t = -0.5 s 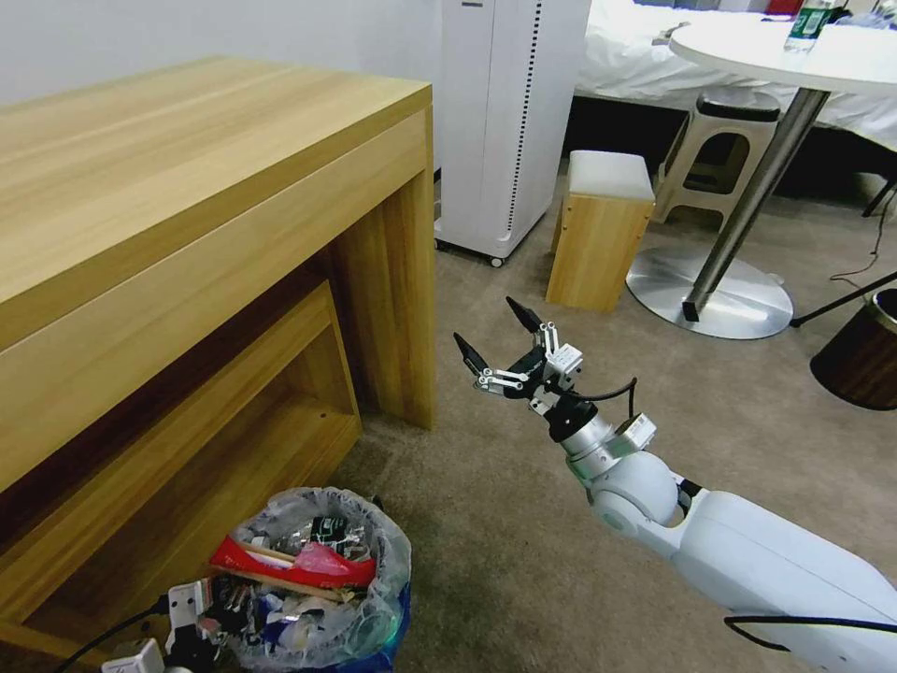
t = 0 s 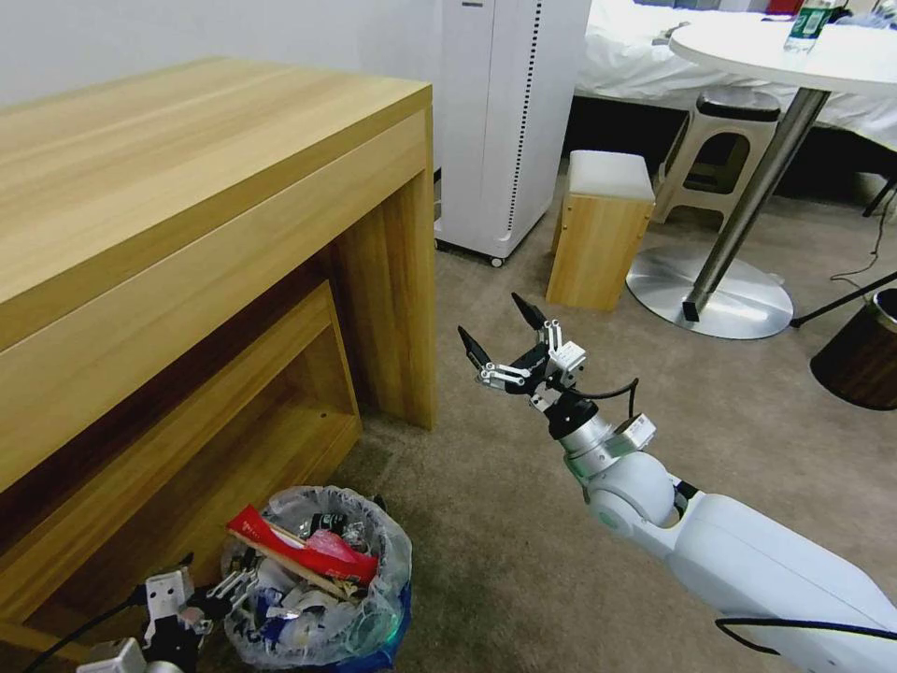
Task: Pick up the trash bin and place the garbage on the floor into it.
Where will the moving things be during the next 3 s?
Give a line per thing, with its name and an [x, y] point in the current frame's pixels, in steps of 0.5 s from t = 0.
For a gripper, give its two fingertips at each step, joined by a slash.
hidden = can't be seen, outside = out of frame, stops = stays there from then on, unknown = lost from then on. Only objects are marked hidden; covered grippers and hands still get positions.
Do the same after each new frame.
robot's left gripper: [195, 563]/[258, 549] [175, 534]/[250, 521] [172, 507]/[253, 497] [167, 484]/[252, 480] [175, 478]/[261, 477] [184, 483]/[269, 484] [183, 487]/[268, 487]
robot's right gripper: [514, 298]/[461, 333] [573, 273]/[513, 291] [732, 250]/[656, 249] [858, 336]/[769, 308] [831, 383]/[744, 354] [701, 406]/[633, 397] [728, 409]/[652, 401]

